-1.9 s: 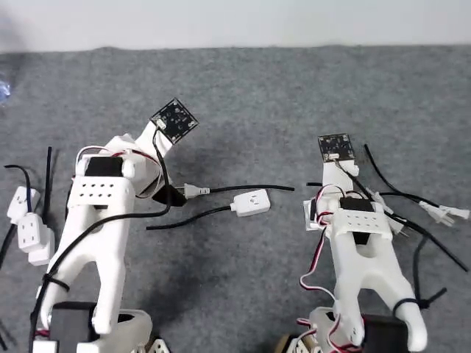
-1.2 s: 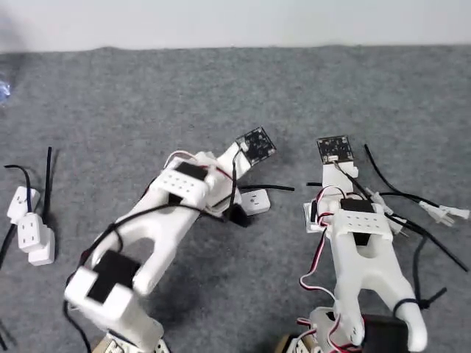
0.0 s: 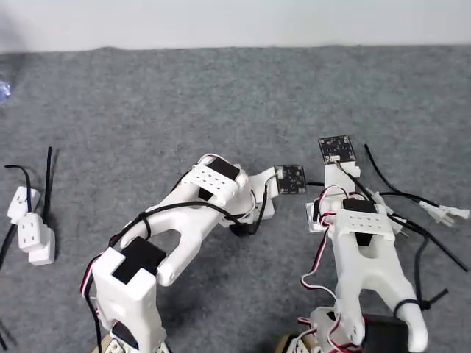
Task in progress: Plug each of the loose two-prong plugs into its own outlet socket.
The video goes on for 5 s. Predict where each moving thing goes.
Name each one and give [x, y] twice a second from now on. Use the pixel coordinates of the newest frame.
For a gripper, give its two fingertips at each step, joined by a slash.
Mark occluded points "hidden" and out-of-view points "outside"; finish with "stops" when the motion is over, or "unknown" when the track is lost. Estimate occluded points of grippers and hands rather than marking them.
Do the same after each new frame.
white outlet socket with black cord: [255, 209] hidden hidden hidden hidden hidden hidden hidden hidden [229, 240] [229, 240]
left gripper: [243, 234]/[237, 199] [231, 235]/[236, 201] [225, 250]/[229, 205] [228, 262]/[226, 216] [231, 261]/[226, 220] [231, 264]/[226, 221] [227, 274]/[224, 228] [229, 274]/[224, 229] [230, 285]/[225, 234] [231, 258]/[224, 216] [222, 240]/[216, 199]

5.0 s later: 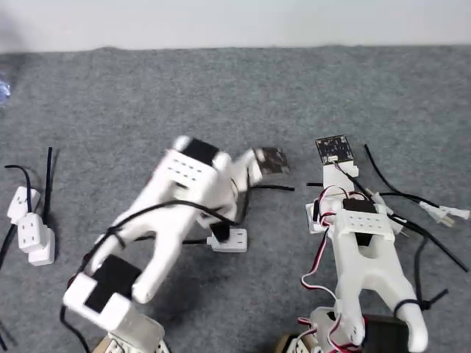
white two-prong plug with black cord: hidden [196, 191] [196, 191] [196, 190] hidden hidden hidden hidden hidden hidden [294, 248]
left gripper: [222, 240]/[216, 199] [171, 197]/[151, 173] [181, 200]/[166, 177] [192, 202]/[182, 180] [201, 200]/[195, 181] [209, 196]/[207, 181] [232, 213]/[231, 199] [266, 245]/[263, 230] [243, 245]/[233, 233] [181, 224]/[161, 217] [142, 215]/[118, 212]
right gripper: [319, 211]/[339, 209] [319, 211]/[339, 209] [319, 211]/[339, 209] [319, 211]/[339, 209] [319, 211]/[339, 209] [319, 211]/[339, 209] [339, 215]/[358, 215] [372, 221]/[392, 224] [365, 231]/[378, 226] [331, 243]/[334, 223] [311, 253]/[306, 224]

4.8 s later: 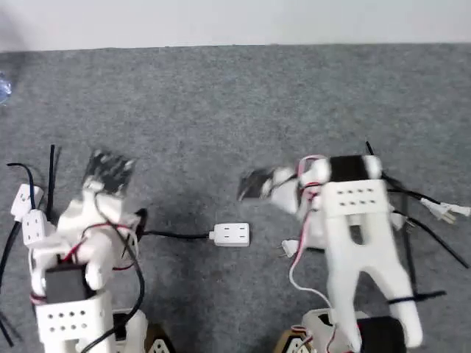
white two-prong plug with black cord: [294, 248] [294, 248] [294, 248] [294, 248] [294, 248] [288, 241] [281, 232] [281, 231] hidden hidden hidden
left gripper: [144, 211]/[118, 207] [139, 221]/[118, 218] [134, 231]/[118, 228] [140, 234]/[124, 230] [141, 235]/[125, 231] [141, 235]/[125, 231] [141, 235]/[125, 231] [141, 235]/[125, 231] [187, 214]/[156, 208] [219, 208]/[186, 192] [223, 207]/[190, 189]
right gripper: [311, 250]/[307, 221] [312, 257]/[304, 228] [313, 265]/[302, 235] [303, 259]/[295, 237] [300, 259]/[292, 239] [293, 251]/[289, 232] [286, 241]/[284, 224] [285, 241]/[284, 223] [274, 233]/[276, 216] [248, 234]/[254, 218] [241, 235]/[247, 219]

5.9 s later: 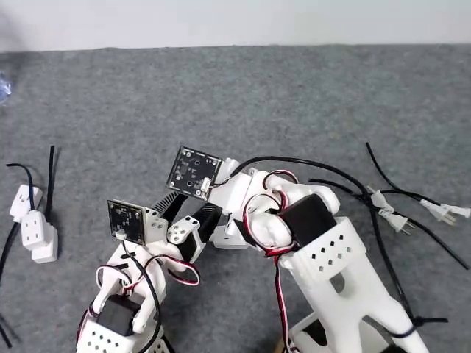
white outlet socket with black cord: [230, 237] [230, 237] [230, 237] [230, 237] [230, 237] [230, 237] [230, 237] [231, 238] [229, 242] [225, 246] [225, 246]
left gripper: [220, 206]/[187, 188] [219, 205]/[186, 186] [200, 207]/[167, 196] [169, 212]/[136, 212] [151, 216]/[118, 222] [152, 218]/[118, 222] [152, 218]/[119, 223] [152, 218]/[119, 223] [152, 218]/[119, 223] [152, 218]/[119, 223] [159, 224]/[130, 223]
right gripper: [238, 234]/[244, 218] [237, 233]/[243, 217] [237, 231]/[242, 215] [238, 228]/[240, 212] [240, 228]/[240, 211] [244, 232]/[241, 216] [245, 234]/[241, 218] [244, 236]/[239, 220] [242, 240]/[235, 222] [237, 234]/[231, 213] [250, 223]/[247, 204]

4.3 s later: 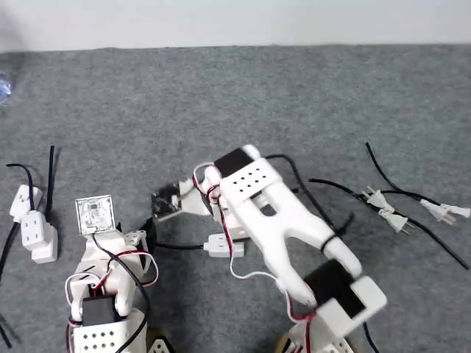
white outlet socket with black cord: [225, 246] [225, 246] [225, 246] [225, 246] [225, 246] [227, 242] [228, 238] [227, 229] hidden hidden [169, 133]
left gripper: [152, 218]/[119, 223] [152, 218]/[119, 223] [170, 233]/[146, 223] [188, 248]/[173, 223] [206, 263]/[200, 223] [213, 256]/[212, 223] [221, 249]/[223, 224] [219, 237]/[223, 216] [180, 203]/[178, 182] [149, 161]/[139, 143] [165, 147]/[154, 130]
right gripper: [238, 240]/[232, 221] [235, 224]/[230, 202] [272, 221]/[274, 206] [308, 217]/[318, 210] [344, 213]/[363, 213] [343, 213]/[362, 213] [342, 213]/[362, 213] [342, 212]/[361, 212] [342, 212]/[361, 212] [341, 212]/[360, 211] [335, 211]/[354, 209]

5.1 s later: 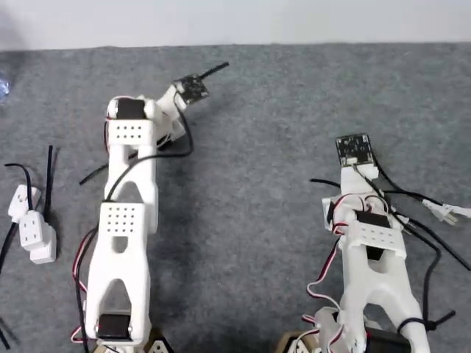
white outlet socket with curved black cord: [34, 229] [34, 229] [34, 229] [34, 229] [33, 229] [33, 229] [41, 220] [115, 225] [206, 241] hidden [227, 259]
left gripper: [169, 144]/[157, 128] [170, 141]/[147, 120] [57, 120]/[31, 104] [57, 202]/[21, 197] [54, 217]/[21, 211] [51, 231]/[22, 224] [56, 226]/[30, 218] [121, 236]/[106, 221] [203, 260]/[203, 237] [217, 270]/[217, 248] [230, 281]/[223, 246]
right gripper: [333, 210]/[352, 208] [333, 210]/[352, 208] [331, 210]/[350, 208] [328, 210]/[347, 207] [328, 211]/[347, 208] [328, 212]/[347, 209] [327, 212]/[347, 209] [336, 214]/[355, 212] [347, 216]/[366, 217] stops

